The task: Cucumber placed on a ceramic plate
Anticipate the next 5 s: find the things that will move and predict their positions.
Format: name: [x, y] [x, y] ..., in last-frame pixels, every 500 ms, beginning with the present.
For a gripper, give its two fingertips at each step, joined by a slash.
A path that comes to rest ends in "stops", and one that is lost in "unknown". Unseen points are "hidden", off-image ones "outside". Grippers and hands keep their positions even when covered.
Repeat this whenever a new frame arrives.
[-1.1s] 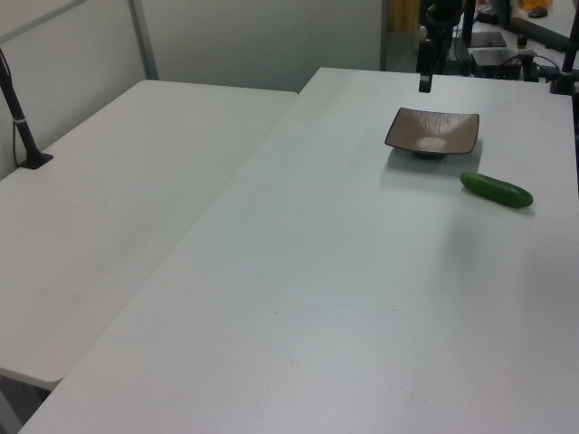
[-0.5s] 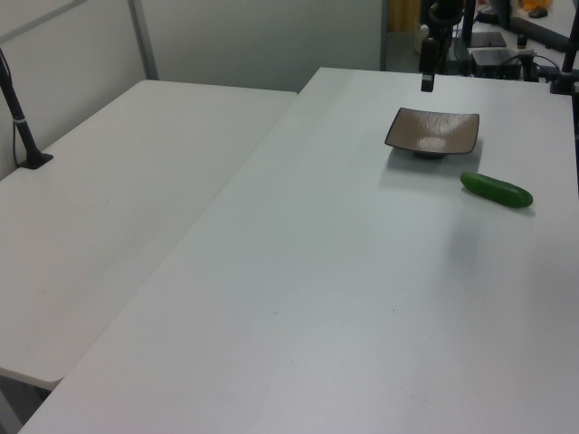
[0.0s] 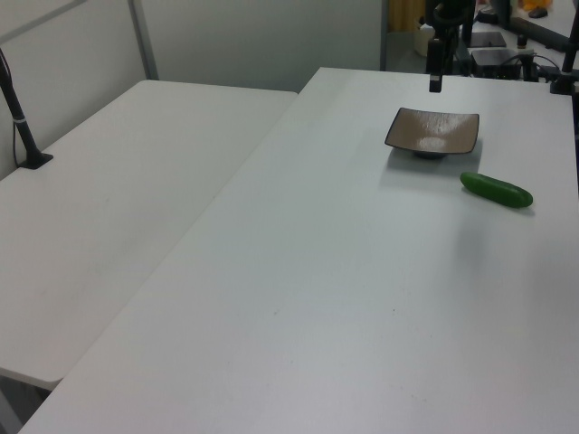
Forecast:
green cucumber: [497, 190] [497, 190] [497, 190] [497, 190] [497, 190] [497, 190] [494, 186] [474, 148] [453, 115] [443, 118] [436, 132]
gripper: [446, 76]/[436, 93] [460, 64]/[449, 81] [507, 86]/[495, 103] [527, 111]/[512, 128] [520, 146]/[504, 163] [509, 176]/[494, 193] [501, 190]/[495, 198] [484, 155]/[478, 162] [458, 107]/[449, 112] [448, 112]/[428, 121] [441, 88]/[420, 98]

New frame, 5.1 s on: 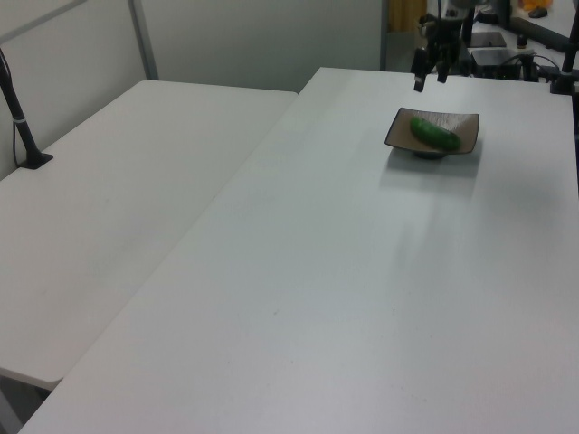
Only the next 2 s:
gripper: [441, 84]/[420, 93] [430, 81]/[408, 90] [430, 90]/[414, 107] [439, 86]/[424, 105] unknown

